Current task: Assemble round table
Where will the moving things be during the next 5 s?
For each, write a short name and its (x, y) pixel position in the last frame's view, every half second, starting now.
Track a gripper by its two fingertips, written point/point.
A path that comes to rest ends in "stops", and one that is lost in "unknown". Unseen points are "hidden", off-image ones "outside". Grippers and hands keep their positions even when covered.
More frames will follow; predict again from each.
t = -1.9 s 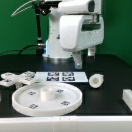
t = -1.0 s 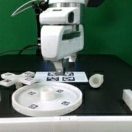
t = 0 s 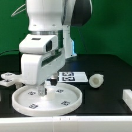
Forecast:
white round tabletop: (47, 99) (47, 99) (47, 99) (49, 99) (60, 101) (85, 104) (92, 105) (93, 105) stops
gripper: (43, 95)/(52, 86) (43, 99)/(52, 90) (45, 98)/(50, 92) (45, 98)/(50, 92) (61, 101)/(66, 95) (84, 104)/(88, 98) (90, 105)/(95, 99) (88, 107)/(96, 97) (79, 90)/(88, 82) (76, 80)/(88, 75) (75, 80)/(90, 76)

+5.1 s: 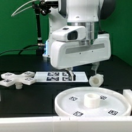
gripper: (75, 80)/(92, 76) (85, 77)/(106, 76) (86, 77)/(105, 78) (85, 78)/(102, 80) (84, 78)/(102, 81) (82, 78)/(100, 80) (85, 76)/(103, 78) (86, 77)/(104, 80) (87, 79)/(105, 81) (90, 80)/(105, 82) (90, 81)/(101, 82)

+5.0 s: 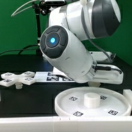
white cylindrical table leg: (95, 81) (94, 74) (94, 69) (94, 64) (94, 61) (90, 63) (89, 66) (91, 69) (93, 73) (93, 77) (94, 79)
gripper: (90, 81)/(101, 82) (88, 70)/(100, 71) (89, 63)/(102, 63) (86, 65)/(99, 64) (87, 61)/(101, 59) (82, 59)/(98, 57) (81, 60)/(97, 58) (90, 62)/(106, 60) (86, 66)/(102, 64) (85, 69)/(101, 68) (86, 72)/(102, 71)

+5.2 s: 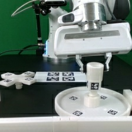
white cylindrical table leg: (95, 80) (93, 81) (92, 83) stops
gripper: (87, 72)/(103, 71) (85, 75)/(101, 74) (85, 76)/(101, 76) (81, 75)/(106, 74) (78, 68)/(104, 66) (80, 72)/(105, 69) (81, 73)/(106, 69) (79, 74)/(103, 71) (79, 79)/(104, 75) (83, 78)/(98, 76) (83, 78)/(99, 76)

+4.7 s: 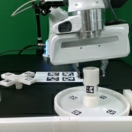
gripper: (83, 78)/(98, 76) (84, 78)/(99, 77) (86, 77)/(100, 78) (91, 76)/(99, 79) (91, 77)/(92, 80) (94, 76)/(93, 81) (91, 76)/(99, 81) (87, 77)/(103, 80) (83, 79)/(106, 79) (82, 80)/(107, 78) (85, 81)/(108, 76)

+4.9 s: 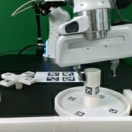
white cylindrical table leg: (92, 85) (92, 85) (92, 85) (92, 85) (92, 85) (92, 85) (95, 85) (96, 85) (94, 85) (92, 85) (92, 85)
gripper: (85, 80)/(109, 77) (85, 82)/(105, 76) (88, 82)/(99, 76) (92, 83)/(95, 77) (95, 83)/(91, 78) (96, 84)/(86, 78) (90, 82)/(85, 80) (84, 81)/(84, 81) (86, 82)/(84, 81) (88, 84)/(80, 79) (96, 84)/(87, 78)

